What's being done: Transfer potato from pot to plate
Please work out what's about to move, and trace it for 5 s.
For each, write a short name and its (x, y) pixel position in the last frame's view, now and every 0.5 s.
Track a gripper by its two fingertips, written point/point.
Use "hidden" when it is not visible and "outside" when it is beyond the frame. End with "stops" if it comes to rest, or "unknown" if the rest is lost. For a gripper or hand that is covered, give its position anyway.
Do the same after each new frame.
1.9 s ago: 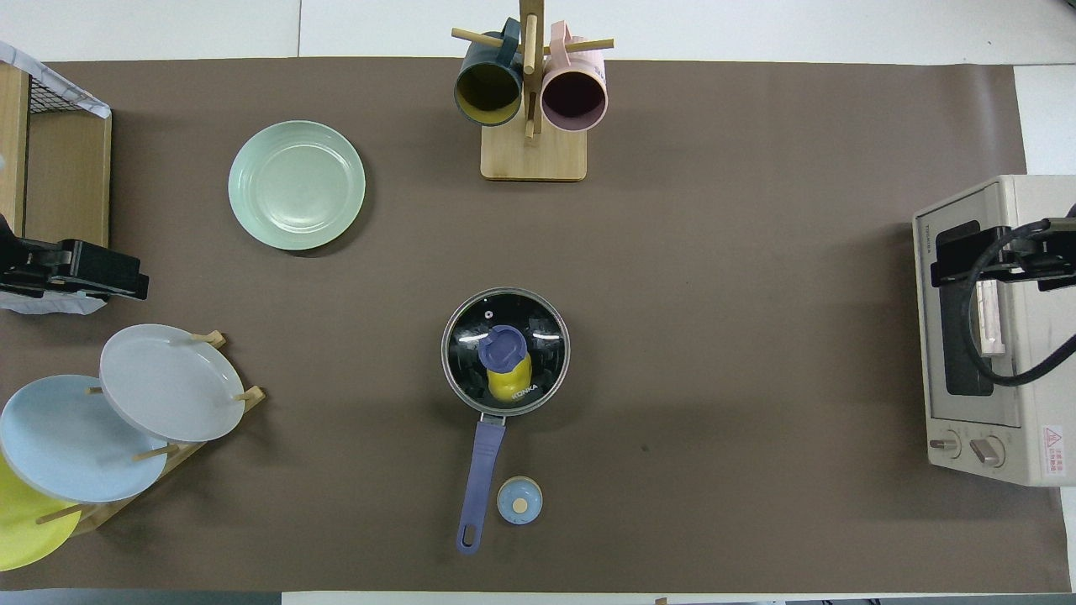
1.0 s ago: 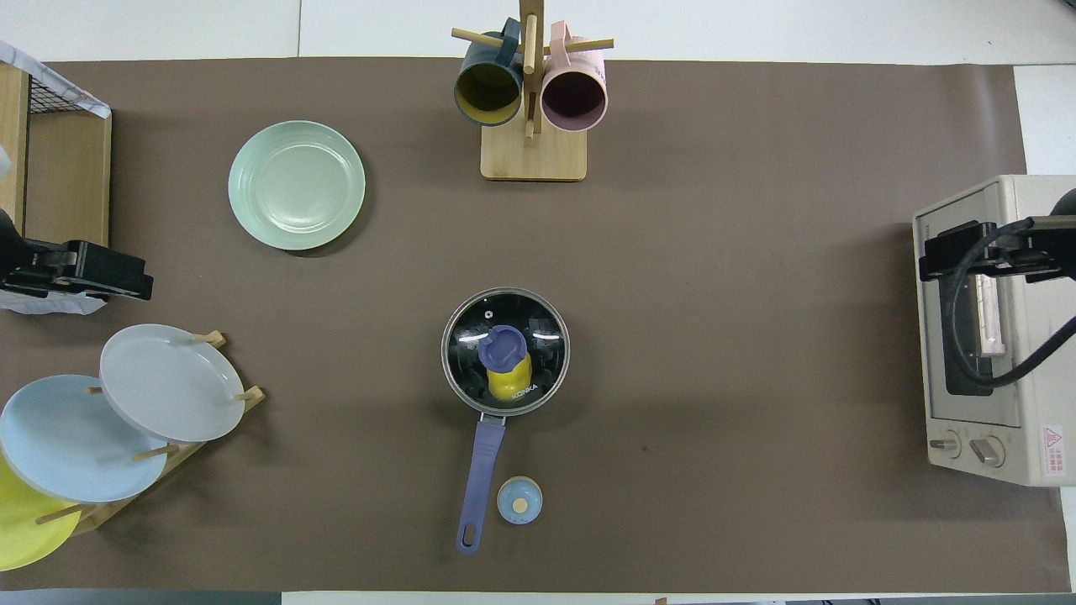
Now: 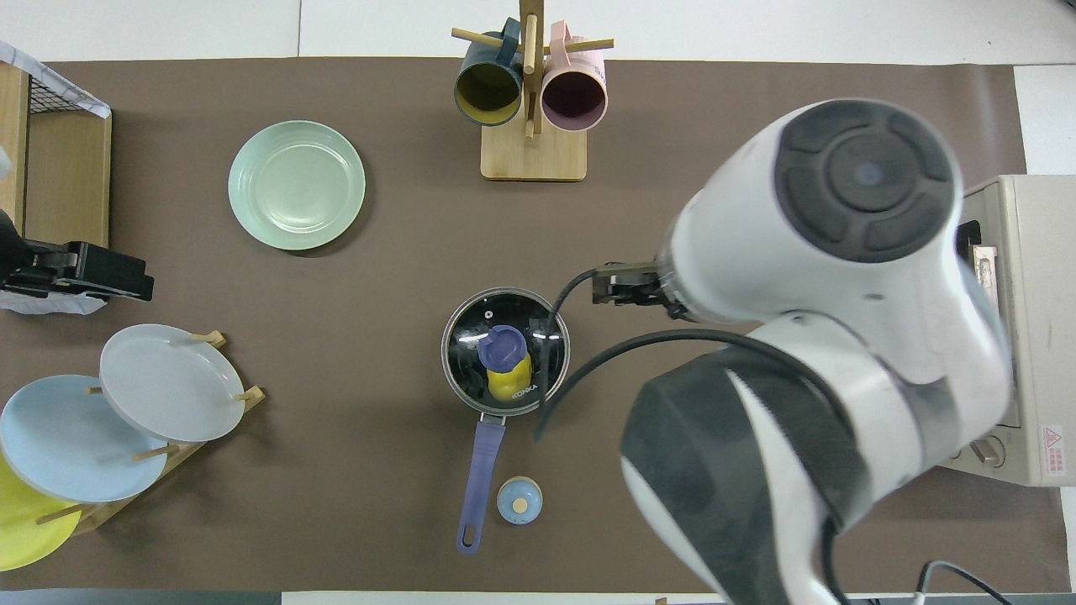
glass lid with blue knob: (504, 351) (504, 351) hidden (504, 351) (504, 351) (504, 351) (505, 351) (507, 344) (535, 311) (649, 271) (733, 267)
robot's left gripper: (137, 288)/(37, 286) (137, 288)/(37, 286) (137, 288)/(37, 286) (137, 288)/(37, 286) (137, 288)/(37, 286) (137, 288)/(37, 286) (137, 288)/(37, 286) (137, 288)/(37, 286) (137, 288)/(37, 286) (164, 289)/(64, 290) (352, 309)/(263, 317)
robot's right gripper: (664, 302)/(578, 303) (556, 322)/(475, 317) (537, 336)/(462, 336) (547, 345)/(477, 349) (538, 349)/(470, 356) (538, 346)/(472, 354) (530, 342)/(474, 348) (525, 341)/(479, 346) (550, 304)/(499, 308) (678, 240)/(629, 250) (778, 248)/(732, 261)

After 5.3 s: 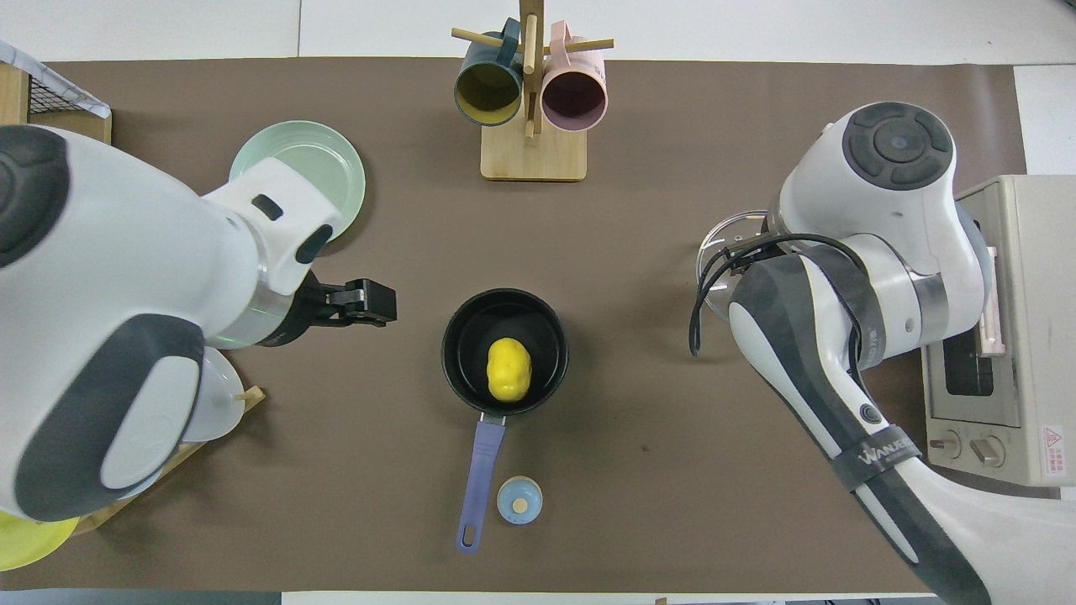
glass lid with blue knob: (760, 274) (780, 282) (780, 303) stops
yellow potato: (508, 370) (508, 370) (508, 370) (508, 370) (508, 370) (508, 370) (494, 355) (417, 283) (285, 197) (268, 174) (278, 176)
robot's left gripper: (437, 327)/(357, 335) (520, 345)/(451, 353) (526, 346)/(462, 355) (533, 351)/(472, 362) (537, 357)/(477, 366) (529, 362)/(491, 368) (525, 355)/(487, 361) (428, 257)/(382, 272) (286, 178)/(242, 190) (276, 161)/(238, 167) (292, 170)/(255, 173)
robot's right gripper: (804, 249)/(760, 264) (807, 278)/(765, 291) (807, 291)/(766, 304) (826, 275)/(764, 294) (878, 248)/(804, 265) (955, 256)/(867, 267) (1001, 260)/(908, 267) (1009, 265)/(916, 271) (1015, 266)/(920, 272) (1026, 267)/(932, 270) (1041, 270)/(946, 271)

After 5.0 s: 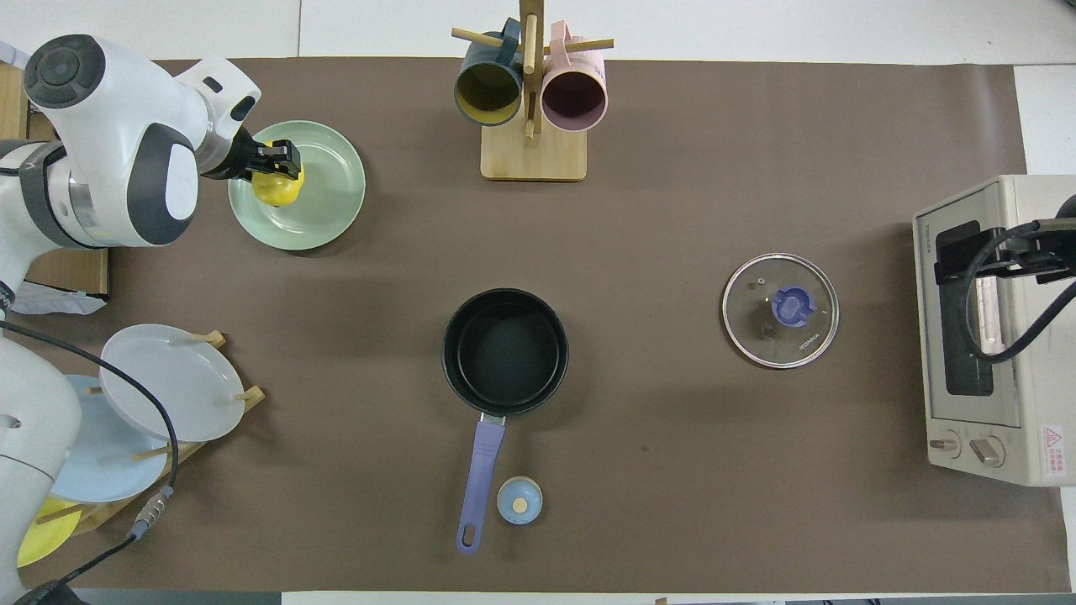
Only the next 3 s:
robot's left gripper: (292, 170)/(255, 172) (289, 161)/(227, 165) (145, 166)/(59, 179) (55, 269)/outside (100, 276)/(3, 290) (89, 265)/outside (95, 267)/outside

